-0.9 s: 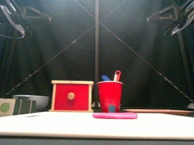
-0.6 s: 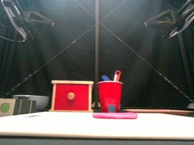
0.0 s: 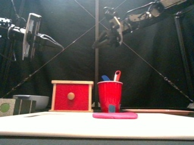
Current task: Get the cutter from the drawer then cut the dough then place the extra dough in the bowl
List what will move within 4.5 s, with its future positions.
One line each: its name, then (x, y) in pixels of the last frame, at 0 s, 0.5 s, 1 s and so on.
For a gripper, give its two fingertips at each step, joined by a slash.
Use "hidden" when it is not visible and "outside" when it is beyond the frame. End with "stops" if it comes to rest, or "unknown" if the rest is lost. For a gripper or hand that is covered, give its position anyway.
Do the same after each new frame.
robot's left gripper: (60, 55)/(60, 54) (67, 71)/(67, 70) (62, 81)/(69, 73) (55, 93)/(70, 80) (58, 96)/(73, 85) (58, 98)/(73, 87) (61, 97)/(73, 88) (62, 96)/(72, 89) (61, 94)/(72, 85) (59, 93)/(70, 84)
robot's right gripper: (88, 52)/(88, 52) (74, 73)/(74, 73) (74, 80)/(75, 80) stops

